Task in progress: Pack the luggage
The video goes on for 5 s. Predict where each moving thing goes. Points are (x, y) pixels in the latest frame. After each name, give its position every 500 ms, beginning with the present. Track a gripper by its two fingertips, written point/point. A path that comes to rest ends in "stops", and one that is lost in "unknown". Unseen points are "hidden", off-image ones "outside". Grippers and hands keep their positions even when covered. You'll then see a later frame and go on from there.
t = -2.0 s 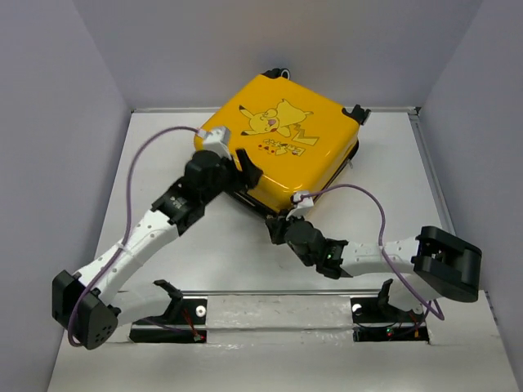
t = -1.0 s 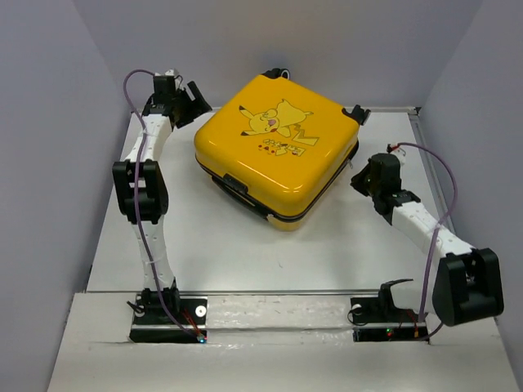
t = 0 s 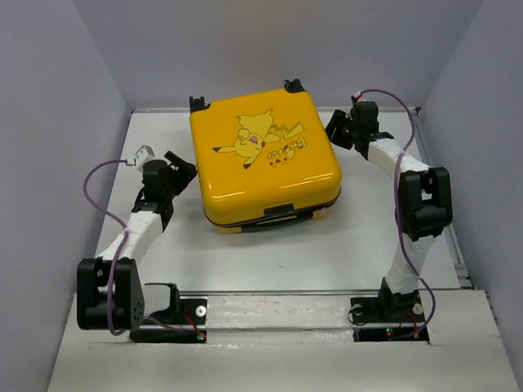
yellow Pikachu suitcase: (264, 159) (259, 160) (259, 160) (259, 160) (259, 160) (260, 159) (264, 165) (270, 170) (275, 173) stops
robot's left gripper: (180, 181)/(195, 166) (178, 150)/(198, 137) (185, 193)/(204, 182) (187, 199)/(202, 186) (192, 198)/(205, 185) (195, 187)/(210, 173) (196, 181)/(213, 166) (197, 174)/(218, 164) (202, 182)/(221, 174) stops
robot's right gripper: (316, 136)/(327, 140) (304, 115)/(315, 115) (313, 221)/(319, 219) (312, 215)/(322, 213) (311, 214)/(311, 214) (295, 224)/(295, 224) (255, 237)/(255, 237) (242, 239)/(242, 239) (216, 240)/(216, 240) (212, 250)/(231, 229) (328, 145)/(353, 151)

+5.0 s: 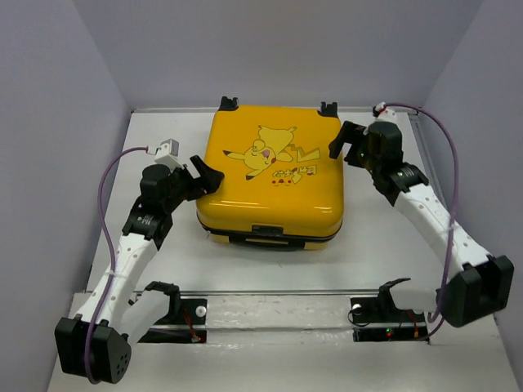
yellow Pikachu suitcase: (272, 175) (270, 166) (269, 157) (268, 153) (268, 153) (268, 153) (268, 152) (268, 148) (263, 148) stops
robot's left gripper: (201, 181)/(223, 175) (222, 193)/(244, 188) (246, 206)/(268, 204) (238, 187)/(262, 183) (240, 211)/(258, 209) (263, 218)/(276, 218) (269, 215)/(282, 215) (272, 214)/(286, 215) (206, 160)/(227, 152) (170, 148)/(184, 131) (179, 134)/(188, 118)
robot's right gripper: (328, 145)/(353, 151) (295, 113)/(315, 114) (261, 85)/(276, 87) (299, 191)/(299, 191) (297, 231)/(303, 227) (291, 227)/(296, 223) (292, 227)/(292, 227) (275, 234)/(275, 234) (260, 230)/(260, 230) stops

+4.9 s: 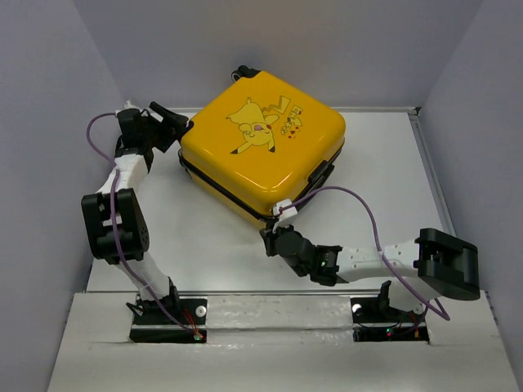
yellow Pikachu suitcase: (263, 148) (262, 150) (266, 157) (278, 165) (293, 158) (296, 156) (297, 155) (297, 153) (298, 152) (294, 145) (277, 137)
robot's left gripper: (177, 135)/(187, 118) (185, 132)/(188, 120) (183, 169)/(185, 157) (204, 192)/(210, 182) (246, 208)/(257, 203) (261, 217)/(261, 217) (217, 175)/(242, 173) (219, 187)/(243, 196) (236, 191)/(252, 200) (249, 192)/(263, 202) (271, 196)/(287, 205)
robot's right gripper: (257, 232)/(257, 232) (258, 231)/(258, 231) (259, 233)/(259, 233) (215, 232)/(215, 232) (249, 229)/(250, 228) (310, 207)/(316, 207) (343, 201)/(343, 201) (361, 190)/(365, 192) (359, 188)/(363, 190) (345, 178)/(352, 182) (322, 154)/(331, 157)

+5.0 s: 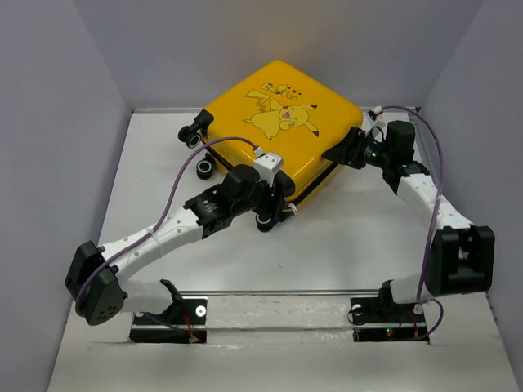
yellow Pikachu suitcase: (277, 137) (282, 140) (282, 140) (282, 140) (283, 140) (286, 138) (291, 136) (300, 142) stops
robot's left gripper: (271, 196)/(287, 205) (284, 198)/(300, 205) (285, 196)/(301, 202) (285, 196)/(301, 201) (286, 196)/(302, 200) (299, 192)/(316, 191) (315, 182)/(335, 180) (246, 131)/(273, 135) (215, 182)/(241, 184) (223, 179)/(244, 181) (226, 179)/(241, 181)
robot's right gripper: (322, 155)/(331, 157) (304, 208)/(313, 206) (296, 211)/(304, 208) (293, 214)/(296, 213) (292, 215)/(292, 215) (286, 208)/(286, 208) (283, 200)/(283, 200) (280, 218)/(301, 217) (280, 222)/(306, 216) (335, 175)/(364, 178) (353, 144)/(374, 154)

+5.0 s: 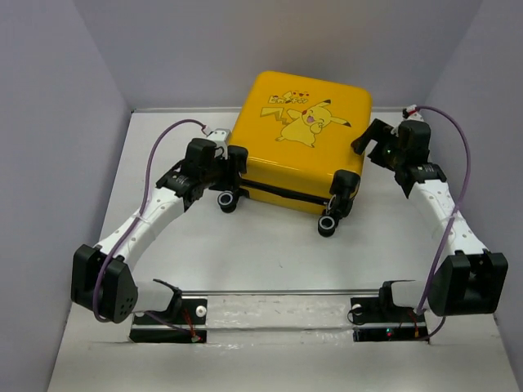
yellow Pikachu suitcase: (302, 144) (273, 141) (263, 140) (262, 141) (261, 142) (258, 143) (258, 142) (262, 142) stops
robot's left gripper: (226, 179)/(241, 181) (225, 195)/(240, 194) (239, 199)/(252, 194) (236, 197)/(249, 191) (235, 199)/(247, 193) (233, 202)/(245, 197) (233, 202)/(245, 197) (253, 201)/(263, 195) (257, 194)/(267, 186) (252, 197)/(262, 190) (253, 197)/(262, 191)
robot's right gripper: (353, 144)/(373, 154) (308, 117)/(324, 121) (305, 120)/(322, 114) (322, 211)/(327, 211) (316, 188)/(324, 186) (312, 181)/(321, 178) (312, 179)/(313, 178) (268, 205)/(268, 204) (213, 227)/(213, 227) (273, 208)/(283, 204) (271, 202)/(284, 198)

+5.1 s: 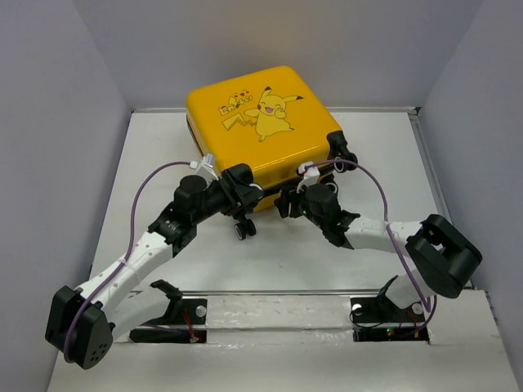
robot's left gripper: (253, 197)/(262, 191) (253, 197)/(262, 191) (256, 196)/(265, 190) (257, 189)/(266, 181) (243, 175)/(251, 166) (258, 204)/(265, 197) (253, 205)/(262, 199) (247, 206)/(256, 200) (230, 208)/(241, 200) (220, 211)/(223, 209) (229, 223)/(234, 221)
robot's right gripper: (275, 200)/(288, 195) (269, 199)/(277, 194) (268, 199)/(268, 199) (240, 206)/(240, 206) (209, 199)/(209, 199) (220, 244)/(232, 229) (246, 235)/(265, 221) (231, 221)/(249, 205) (219, 220)/(234, 204) (222, 214)/(235, 202) (227, 207)/(241, 195)

